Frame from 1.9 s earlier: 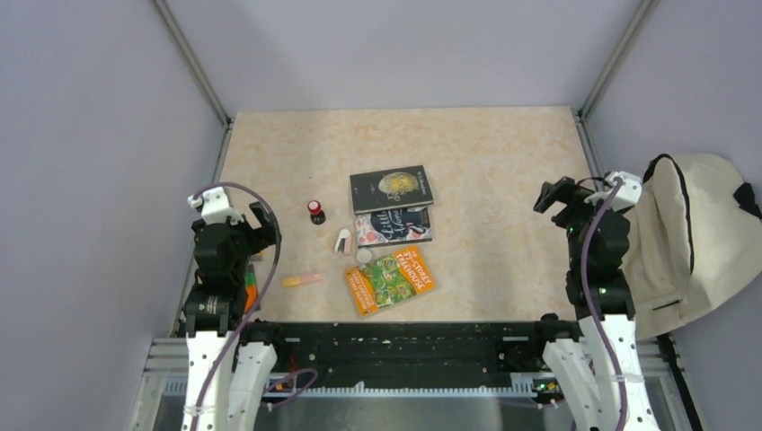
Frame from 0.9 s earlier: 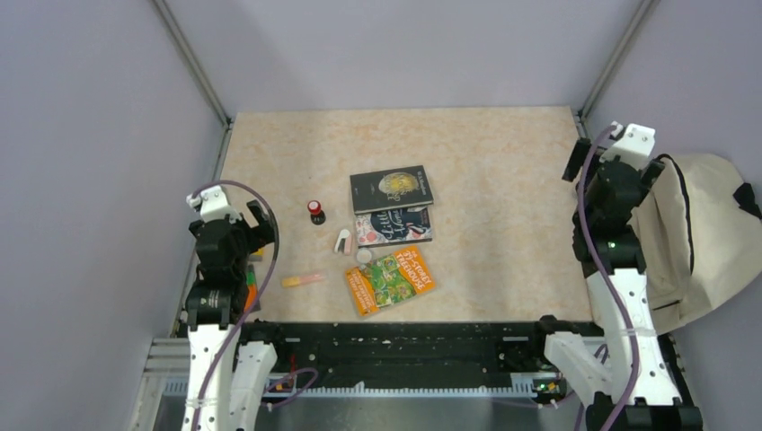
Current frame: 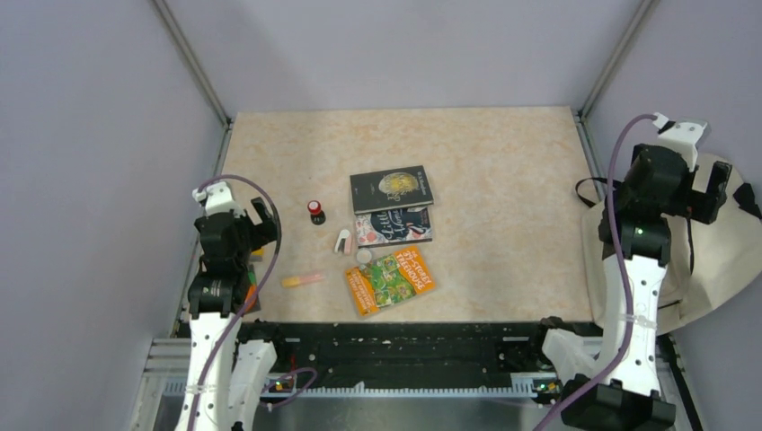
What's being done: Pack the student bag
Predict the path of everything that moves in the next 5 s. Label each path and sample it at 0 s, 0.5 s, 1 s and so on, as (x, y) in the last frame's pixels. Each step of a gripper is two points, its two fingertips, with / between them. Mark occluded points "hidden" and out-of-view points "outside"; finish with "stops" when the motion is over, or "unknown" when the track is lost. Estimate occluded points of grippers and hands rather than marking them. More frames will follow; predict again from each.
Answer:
cream backpack with black straps: (676, 244) (676, 244) (665, 241) (594, 203) (493, 191) (434, 204) (426, 208) (420, 210) (416, 209) (413, 212) (411, 218)
robot's left gripper: (235, 230)/(270, 217) (236, 228)/(271, 216) (235, 224)/(270, 212) (255, 207)/(289, 204) (340, 169)/(367, 186) (383, 169)/(407, 195) (380, 149)/(408, 183) (392, 163)/(401, 172) (377, 165)/(377, 165) (368, 166)/(368, 166) (366, 173)/(366, 173)
robot's right gripper: (670, 181)/(724, 196) (643, 190)/(694, 200) (676, 190)/(677, 190) (627, 165)/(628, 165) (520, 144)/(520, 144) (459, 145)/(459, 144) (435, 150)/(435, 150) (422, 154)/(423, 152) (442, 164)/(471, 148) (399, 259)/(412, 241) (412, 229)/(432, 216)

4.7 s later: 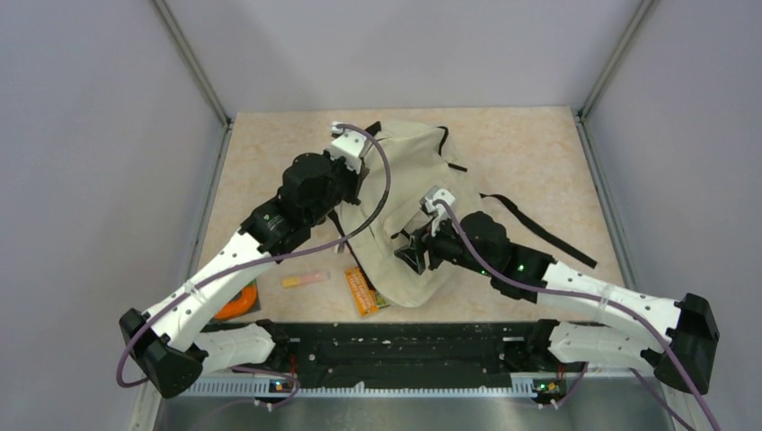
cream backpack with black straps: (411, 213) (411, 221) (412, 227) (412, 227) (415, 230) (419, 236) (419, 236) (419, 236) (420, 236) (431, 228) (463, 220)
robot's left gripper: (367, 169)/(367, 170) (367, 176)/(367, 176) (368, 180)/(368, 180) (368, 181)/(369, 181) (369, 181)/(369, 181) (373, 187)/(373, 187) (373, 187)/(373, 187) (374, 187)/(374, 188) (375, 188)/(375, 188) (387, 197)/(387, 197) (422, 214)/(422, 214)
robot's right gripper: (395, 250)/(409, 235) (451, 187)/(473, 183) (446, 179)/(462, 182) (436, 178)/(446, 181) (435, 168)/(435, 168) (442, 173)/(452, 175) (443, 191)/(452, 194) (437, 189)/(442, 191) (436, 194)/(437, 194) (433, 160)/(434, 160) (429, 146)/(429, 146)

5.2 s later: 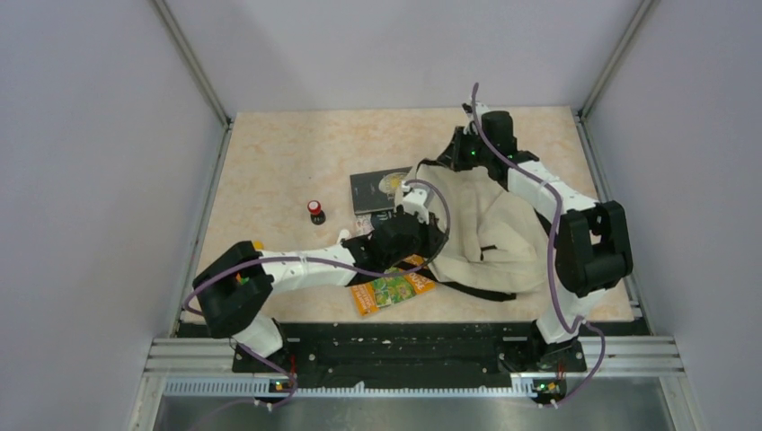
cream backpack with black straps: (479, 231) (479, 237) (479, 238) (477, 236) (469, 228) (471, 235) (469, 240) (469, 242) (469, 244) (462, 251) (458, 255)
robot's left gripper: (443, 235)/(447, 236) (396, 215)/(418, 218) (401, 217)/(416, 217) (418, 222)/(418, 222) (410, 219)/(410, 219) (372, 206)/(391, 206) (387, 183)/(408, 184) (408, 185)/(419, 187) (418, 192)/(418, 192) (417, 181)/(417, 181) (398, 189)/(411, 191)
robot's right gripper: (437, 160)/(437, 160) (436, 175)/(436, 175) (435, 181)/(435, 181) (423, 172)/(423, 172) (399, 180)/(399, 180) (410, 201)/(410, 201) (411, 205)/(411, 205) (414, 206)/(414, 206) (409, 201)/(409, 201) (395, 220)/(395, 220) (401, 229)/(401, 229)

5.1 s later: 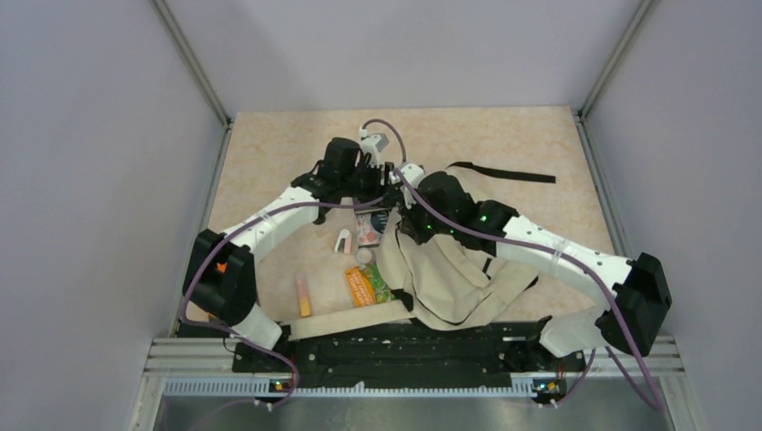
cream backpack with black straps: (458, 255) (459, 255) (460, 254) (460, 246) (462, 230) (459, 224) (458, 223) (458, 223) (456, 220) (448, 212) (443, 207)
robot's left gripper: (392, 199)/(407, 202) (395, 221)/(411, 224) (407, 225)/(407, 225) (410, 208)/(410, 208) (405, 181)/(405, 181) (367, 171)/(390, 175) (378, 229)/(397, 226) (390, 228)/(403, 224) (403, 226)/(403, 226) (389, 190)/(389, 190) (376, 192)/(391, 191)
robot's right gripper: (401, 228)/(402, 228) (400, 229)/(401, 229) (398, 232)/(398, 232) (398, 234)/(398, 234) (409, 262)/(409, 262) (401, 251)/(401, 251) (396, 247)/(396, 247) (396, 248)/(396, 248) (398, 249)/(399, 249) (411, 253)/(411, 252) (416, 261)/(416, 261)

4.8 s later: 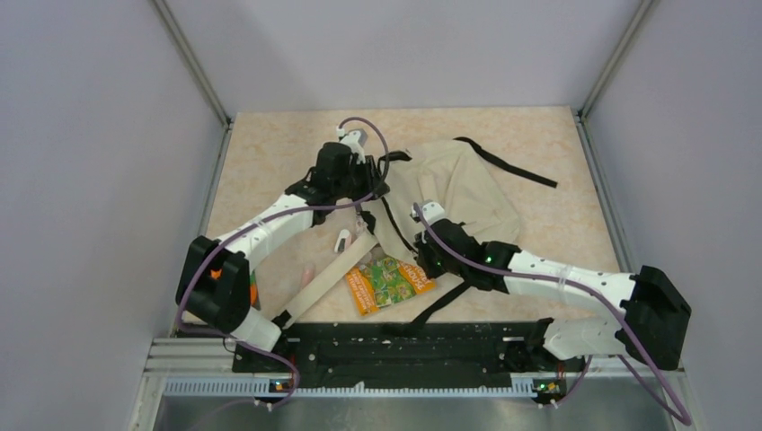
cream backpack with black straps: (443, 207) (443, 207) (443, 207) (441, 207) (431, 204) (427, 206) (424, 208) (422, 211) (421, 210) (429, 198) (479, 174)
robot's left gripper: (380, 189)/(388, 188) (369, 227)/(387, 224) (383, 230)/(401, 226) (397, 231)/(397, 231) (387, 216)/(387, 216) (380, 220)/(380, 220) (336, 221)/(361, 219) (305, 230)/(332, 224) (297, 235)/(325, 229) (291, 235)/(320, 230) (302, 230)/(330, 229)
robot's right gripper: (418, 260)/(418, 260) (407, 259)/(407, 259) (404, 260)/(405, 259) (405, 259)/(405, 259) (434, 236)/(434, 236) (448, 243)/(451, 242) (406, 231)/(434, 215) (355, 229)/(378, 212) (372, 211)/(374, 210) (442, 149)/(443, 149) (509, 96)/(510, 96)

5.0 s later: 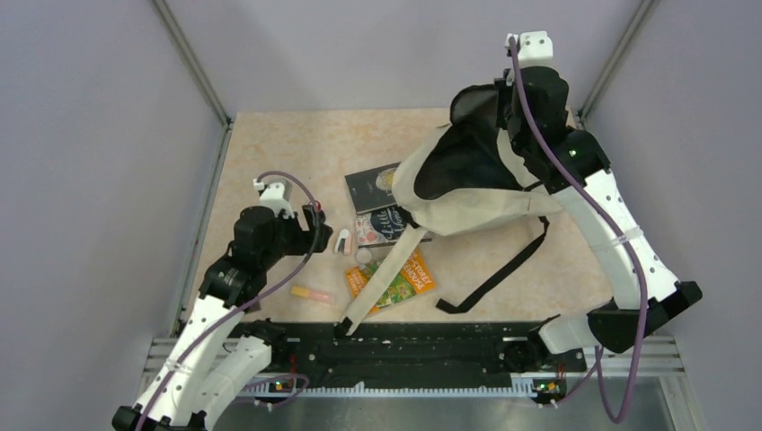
cream backpack with black straps: (479, 174) (480, 189) (481, 200) stops
black book with gold emblem: (386, 186) (386, 185) (387, 185) (387, 185) (389, 181) (386, 176) (375, 190) (359, 217) (361, 219) (360, 204) (402, 190)
robot's left gripper: (302, 230)/(331, 229) (335, 229)/(356, 227) (342, 194)/(361, 181) (348, 204)/(362, 191) (360, 199)/(366, 191) (362, 184)/(365, 180) (351, 179)/(356, 178) (344, 202)/(350, 203) (354, 203)/(367, 207) (355, 209)/(361, 210) (376, 172)/(380, 171)
robot's right gripper: (510, 96)/(510, 96) (509, 131)/(510, 131) (500, 140)/(501, 140) (498, 140)/(499, 140) (497, 140)/(498, 140) (497, 140)/(498, 140) (498, 141)/(498, 141) (498, 142)/(498, 142) stops

